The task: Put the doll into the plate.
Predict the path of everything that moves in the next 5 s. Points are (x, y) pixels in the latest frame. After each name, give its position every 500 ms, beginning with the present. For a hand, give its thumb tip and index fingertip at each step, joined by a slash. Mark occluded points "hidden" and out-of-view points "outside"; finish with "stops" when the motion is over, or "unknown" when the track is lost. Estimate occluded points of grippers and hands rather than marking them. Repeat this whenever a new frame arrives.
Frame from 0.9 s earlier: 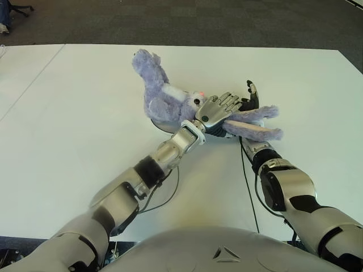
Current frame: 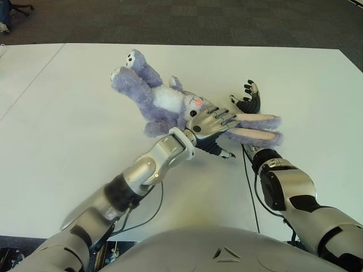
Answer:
purple plush rabbit doll: (180, 105) (181, 105) (185, 102) (189, 100) stops
left robot hand: (235, 157)/(239, 122) (220, 175)/(238, 140) (196, 183)/(236, 151) (184, 180)/(228, 147) (133, 169)/(189, 131) (85, 132)/(141, 78) (74, 122)/(128, 65) (77, 81)/(118, 25) (92, 66)/(115, 25) (113, 75)/(117, 59) (131, 80)/(123, 79)
right robot hand: (230, 96)/(248, 80) (232, 95)/(247, 81) (237, 95)/(245, 83) (237, 95)/(245, 83) (237, 95)/(244, 84) (237, 95)/(243, 85) (237, 95)/(243, 85) (237, 94)/(243, 83) (237, 94)/(242, 84) (237, 95)/(242, 85) (238, 97)/(241, 86)

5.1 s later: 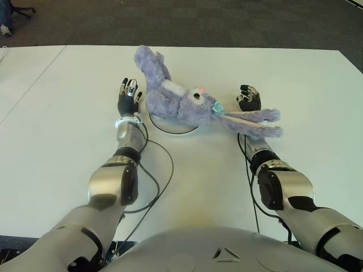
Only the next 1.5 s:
left robot hand: (134, 80)/(126, 78) (143, 82)/(133, 78) (145, 83)/(136, 78) (144, 90)/(136, 78)

